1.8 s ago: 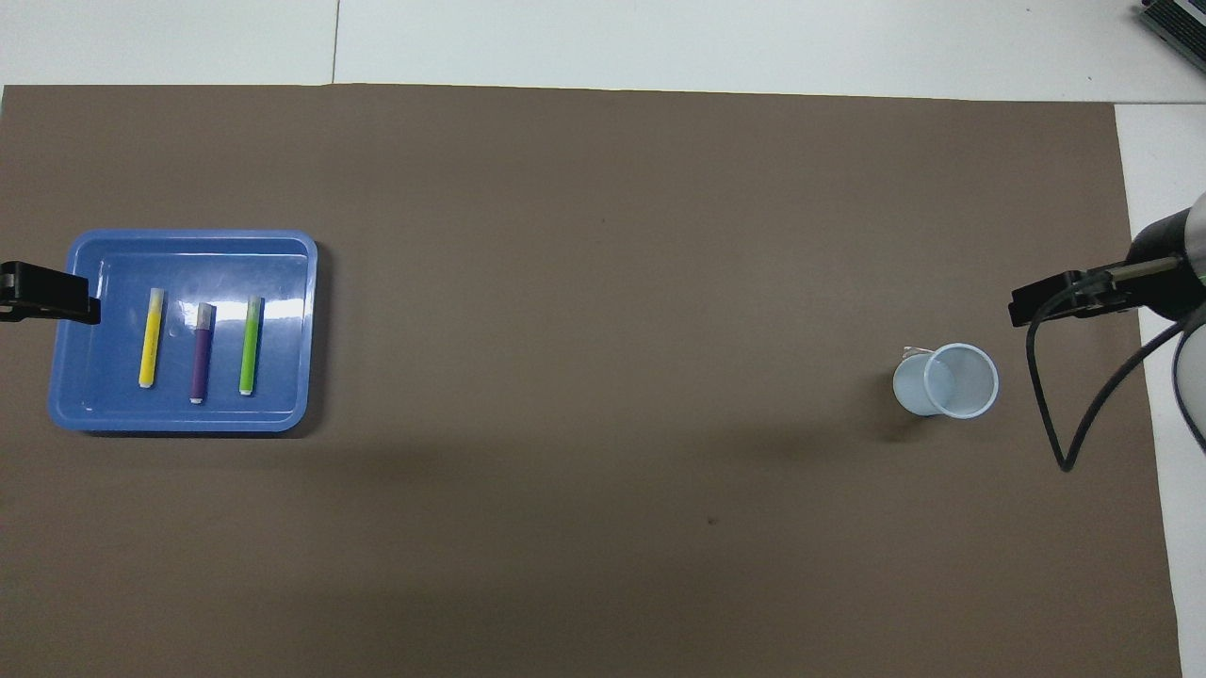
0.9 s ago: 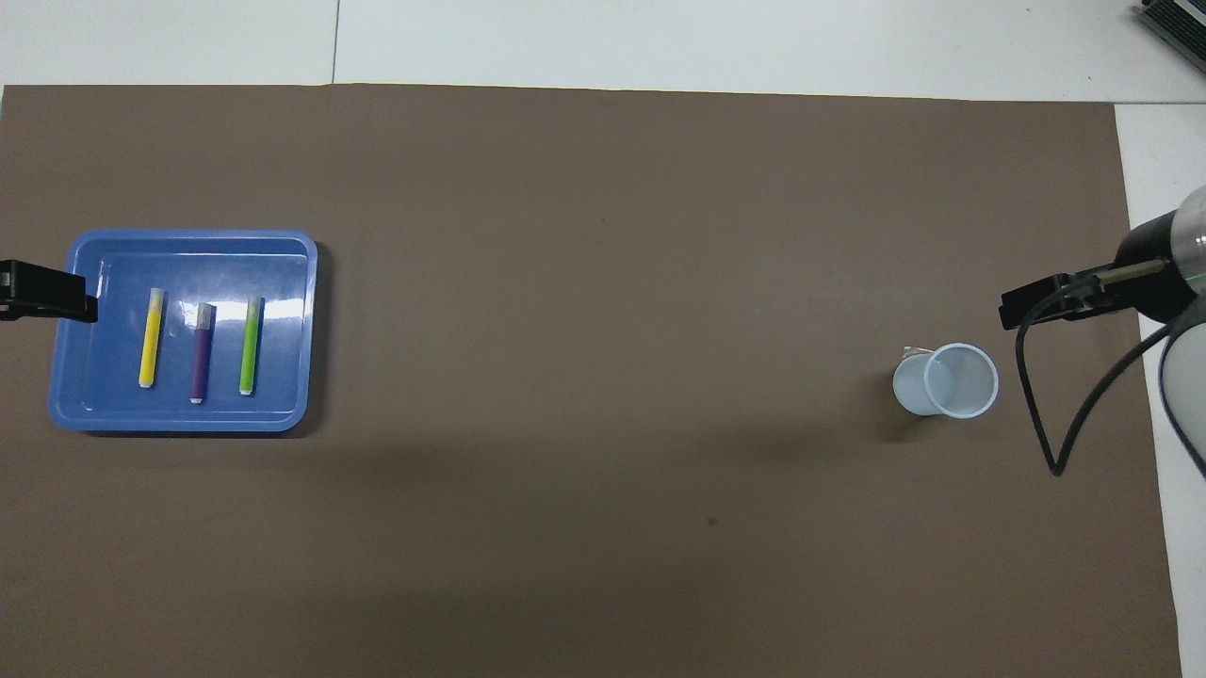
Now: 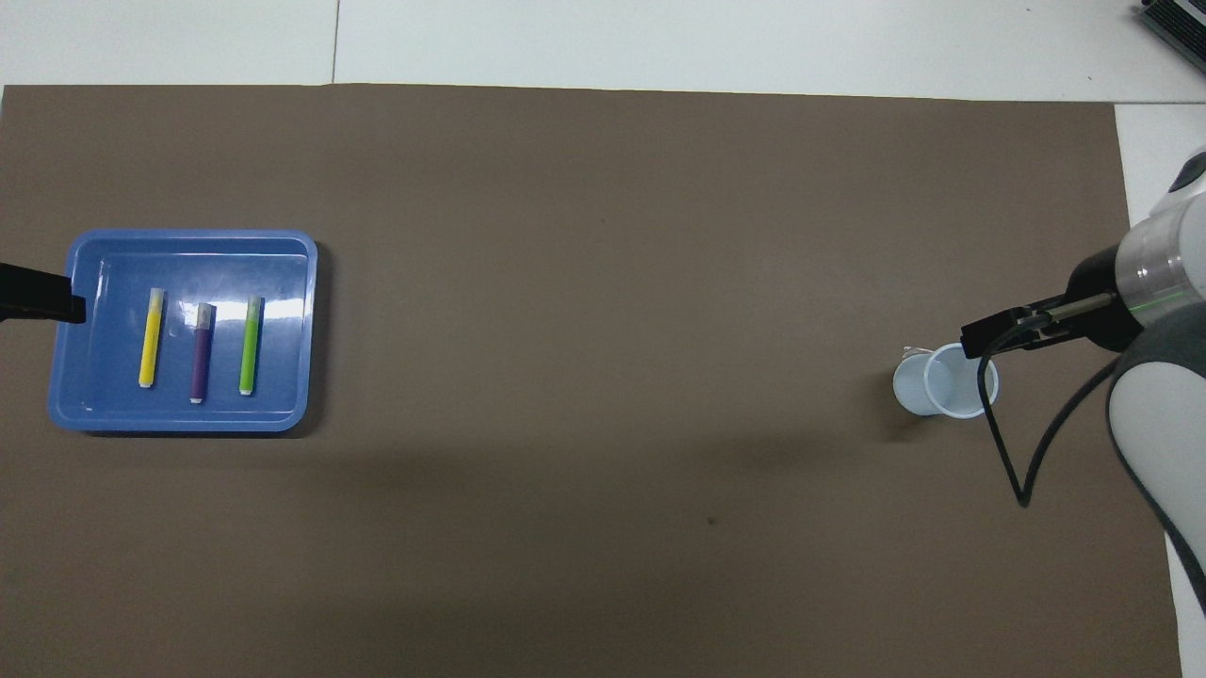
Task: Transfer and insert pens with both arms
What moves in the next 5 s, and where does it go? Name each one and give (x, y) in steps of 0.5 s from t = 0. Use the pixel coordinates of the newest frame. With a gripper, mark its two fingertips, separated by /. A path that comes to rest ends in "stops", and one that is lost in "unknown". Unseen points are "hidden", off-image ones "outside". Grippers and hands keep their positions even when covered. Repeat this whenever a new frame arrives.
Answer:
green pen: (251, 347) (251, 347) (251, 347) (251, 347) (251, 347) (251, 347) (251, 347) (254, 344) (254, 337) (255, 329) (287, 338)
robot's left gripper: (70, 308)/outside (70, 309)/outside (71, 309)/outside (132, 348)/(37, 362) (207, 365)/(128, 378) (257, 344)/(187, 355) (278, 340)/(219, 347) (273, 332)/(235, 337) (258, 319)/(247, 321) (247, 307)/(235, 309) (284, 310)/(274, 319)
robot's right gripper: (1066, 327)/(973, 347) (952, 318)/(868, 348) (839, 341)/(760, 365) (773, 336)/(702, 340) (727, 339)/(656, 341) (694, 344)/(621, 355) (623, 364)/(550, 350) (593, 378)/(522, 353) (566, 400)/(497, 368) (560, 405)/(491, 372) (543, 405)/(474, 371)

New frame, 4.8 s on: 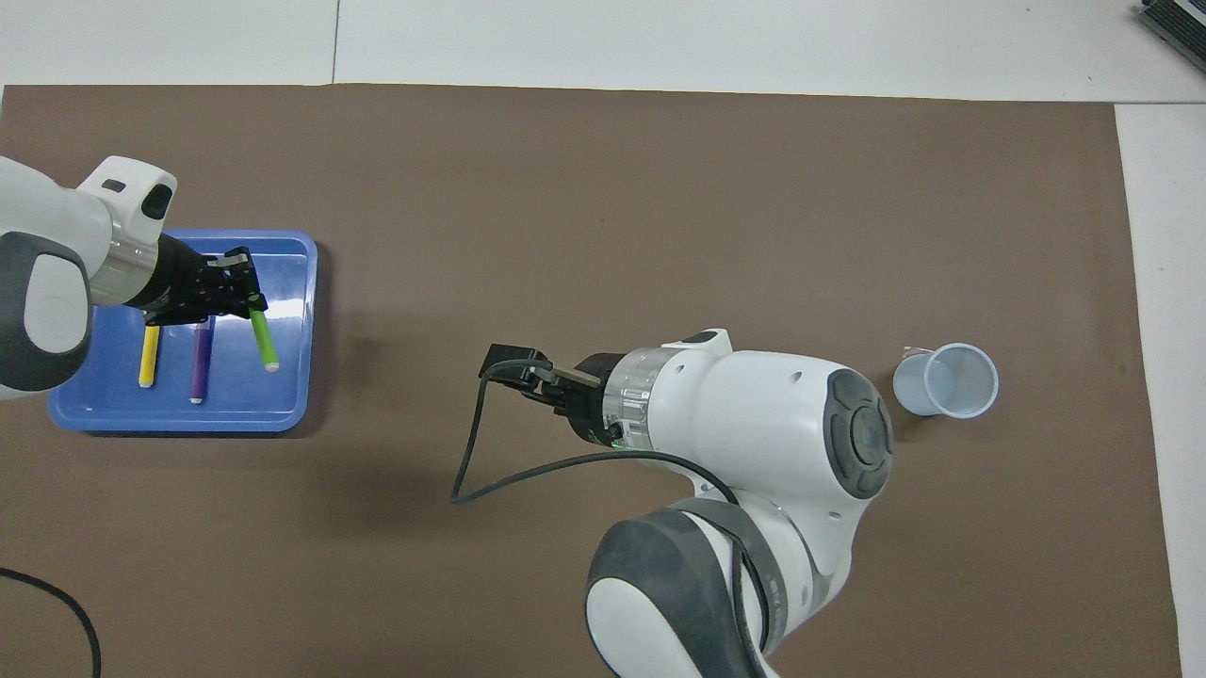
green pen: (258, 326) (325, 353) (380, 376) (394, 383) (408, 397) (416, 396) (413, 392) (466, 384) (641, 372) (877, 368) (970, 359)
robot's left gripper: (257, 301)/(246, 307) (331, 330)/(322, 342) (382, 365)/(376, 378) (390, 374)/(385, 388) (406, 384)/(402, 398) (413, 384)/(409, 398) (410, 382)/(406, 396) (414, 379)/(409, 397) (390, 333)/(372, 415) (311, 295)/(297, 386) (246, 297)/(211, 370)
robot's right gripper: (556, 403)/(487, 370) (524, 407)/(458, 364) (466, 409)/(397, 364) (457, 426)/(386, 401) (447, 411)/(397, 397) (443, 401)/(410, 392) (442, 392)/(426, 388) (449, 389)/(434, 386) (639, 370)/(624, 371) (926, 348)/(913, 357) (994, 338)/(983, 349)

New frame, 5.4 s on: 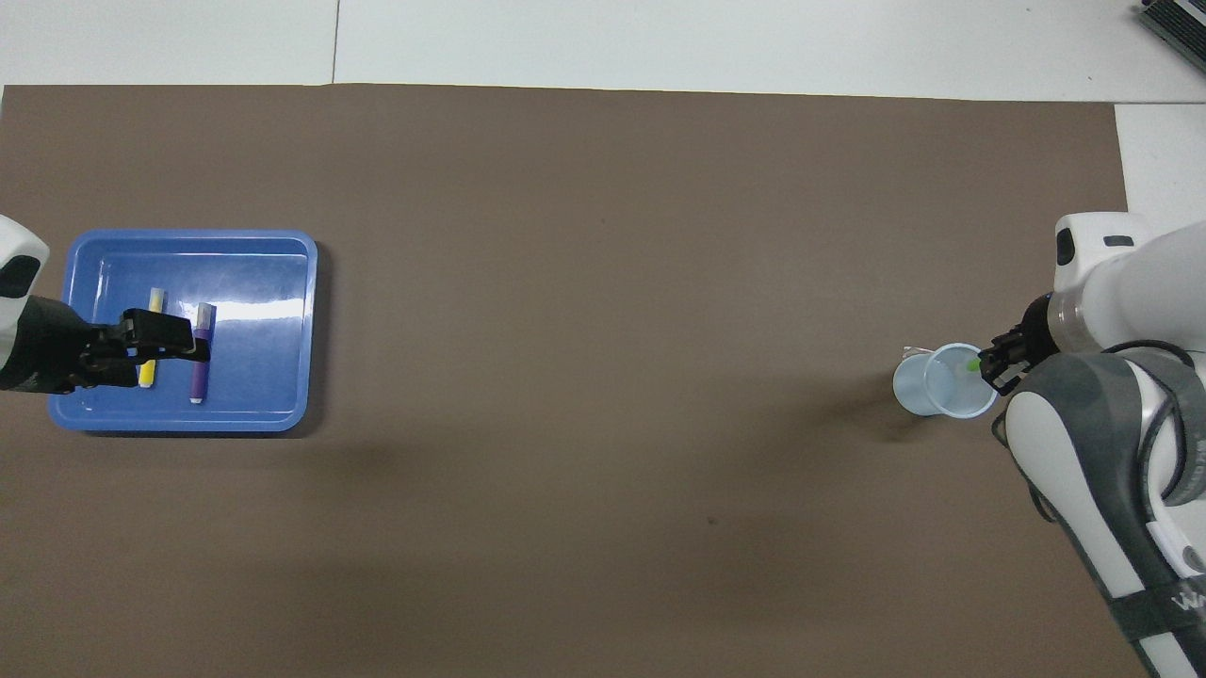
green pen: (980, 363) (946, 386) (946, 390) (952, 390) hidden hidden hidden hidden (952, 390) stops
purple pen: (202, 352) (202, 352) (202, 352) (202, 352) (202, 352) (200, 351) (196, 354) (214, 361) (273, 366) (334, 368) (384, 385)
robot's left gripper: (199, 350)/(130, 373) (187, 367)/(121, 363) (198, 352)/(142, 342) (212, 337)/(158, 326) (208, 335)/(162, 327) (213, 331)/(182, 327) (203, 327)/(192, 326) (207, 333)/(195, 335) (282, 335)/(273, 345) (340, 338)/(336, 353) (385, 377)/(382, 393)
robot's right gripper: (999, 347)/(989, 357) (1015, 334)/(974, 375) (991, 342)/(947, 384) (931, 362)/(883, 395) (782, 378)/(724, 394) (663, 376)/(599, 373) (606, 391)/(539, 377) (547, 410)/(476, 389) (515, 411)/(447, 381) (482, 425)/(404, 396) (476, 421)/(400, 394)

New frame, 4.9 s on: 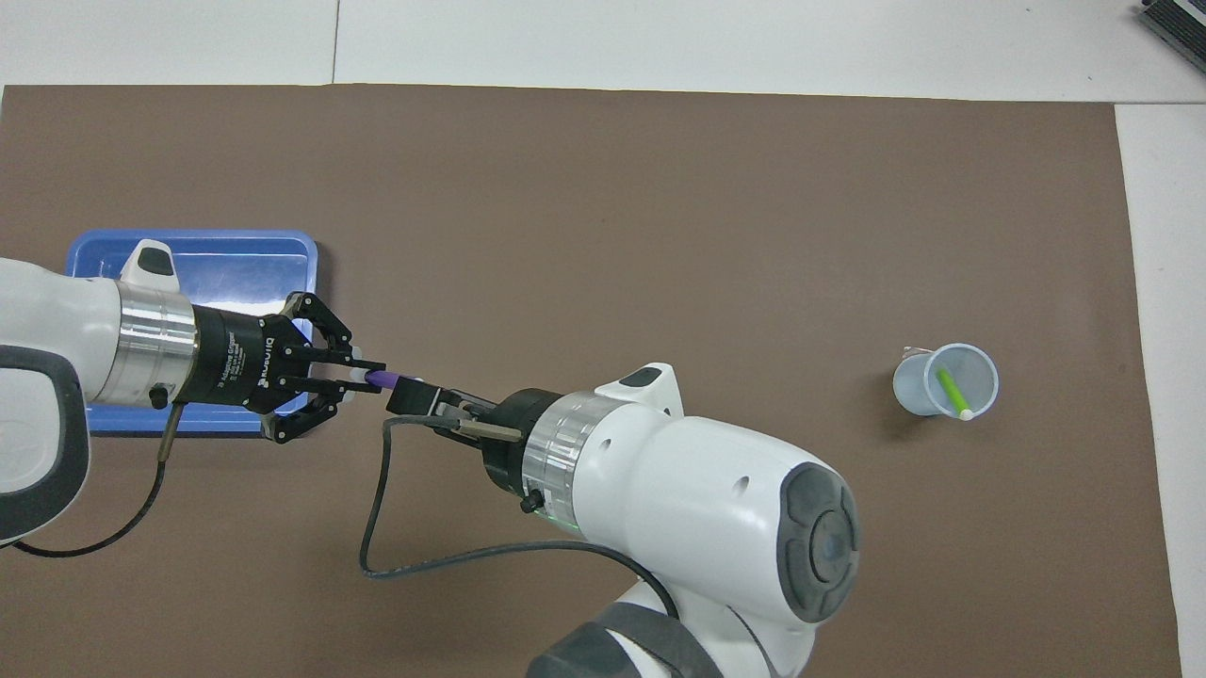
purple pen: (379, 379) (398, 399) (403, 401) (405, 403) (406, 403) (408, 403) (517, 395) (677, 384) (860, 382) (971, 355) (983, 377)
robot's left gripper: (374, 365)/(371, 380) (407, 393)/(405, 409) (415, 394)/(413, 410) (415, 394)/(413, 410) (415, 394)/(413, 410) (417, 396)/(415, 412) (414, 378)/(408, 429) (405, 379)/(392, 434) (320, 412)/(285, 434) (184, 403)/(143, 405) (143, 371)/(103, 370)
robot's right gripper: (476, 422)/(399, 395) (483, 410)/(415, 393) (481, 407)/(420, 392) (470, 415)/(413, 403) (467, 415)/(415, 403) (446, 410)/(429, 407) (496, 396)/(480, 394) (681, 381)/(666, 383) (877, 367)/(865, 376) (986, 343)/(977, 356) (999, 368)/(990, 379)

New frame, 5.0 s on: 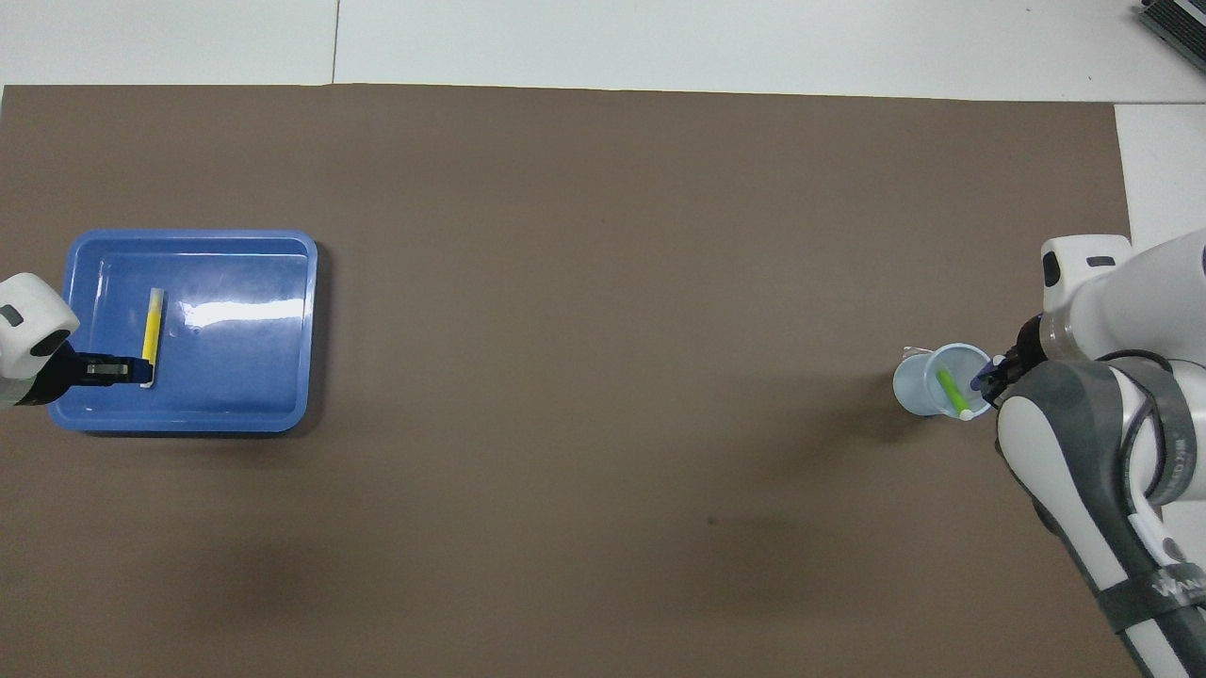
purple pen: (984, 377) (972, 389) (960, 368) (959, 367) hidden hidden hidden (959, 367) stops
yellow pen: (151, 337) (151, 337) (151, 337) (153, 339) (159, 341) (248, 357) (369, 369) (415, 388) (432, 402) stops
robot's left gripper: (143, 371)/(103, 371) (151, 346)/(113, 345) (168, 328)/(135, 327) (158, 326)/(144, 326) (157, 325)/(143, 327) (244, 338)/(232, 348) (367, 352)/(360, 369) (417, 378)/(413, 396) (433, 397)/(431, 415) stops
robot's right gripper: (999, 368)/(990, 378) (987, 383)/(978, 392) (1000, 368)/(961, 406) (931, 348)/(882, 391) (863, 366)/(804, 390) (826, 377)/(763, 386) (702, 402)/(627, 384) (613, 410)/(530, 380) (532, 433)/(437, 416) (519, 402)/(443, 390) (501, 407)/(439, 399)

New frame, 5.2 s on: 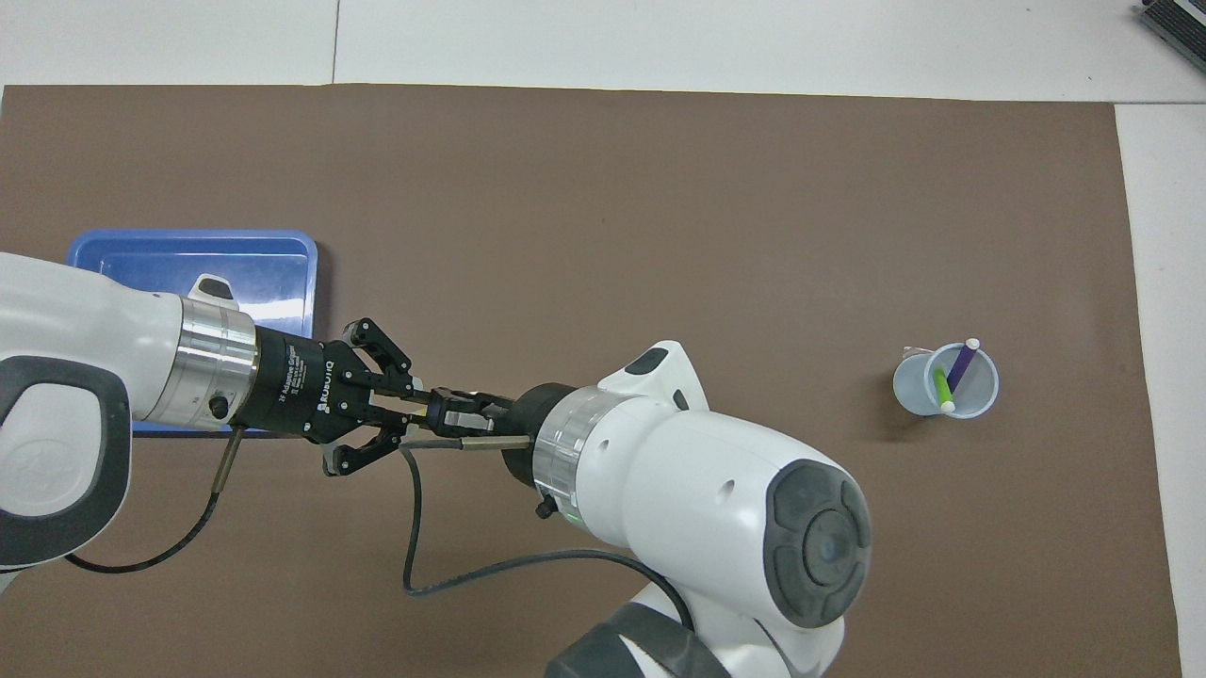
yellow pen: (433, 409) (433, 409) (433, 409) (475, 410) (586, 408) (776, 394) (949, 379) (990, 370) (973, 371) (957, 372) (948, 373)
robot's left gripper: (437, 402)/(435, 420) (439, 404)/(437, 422) (440, 405)/(438, 423) (439, 389)/(433, 445) (394, 374)/(370, 465) (257, 361)/(211, 439) (178, 354)/(126, 429) (146, 324)/(81, 394) (61, 298)/outside (42, 325)/outside (61, 306)/outside
robot's right gripper: (497, 406)/(442, 399) (489, 402)/(443, 396) (472, 399)/(455, 396) (485, 393)/(469, 390) (592, 382)/(576, 383) (789, 371)/(775, 379) (962, 341)/(952, 354) (978, 345)/(971, 358) (975, 364)/(968, 377) (996, 339)/(959, 397) (988, 335)/(925, 392)

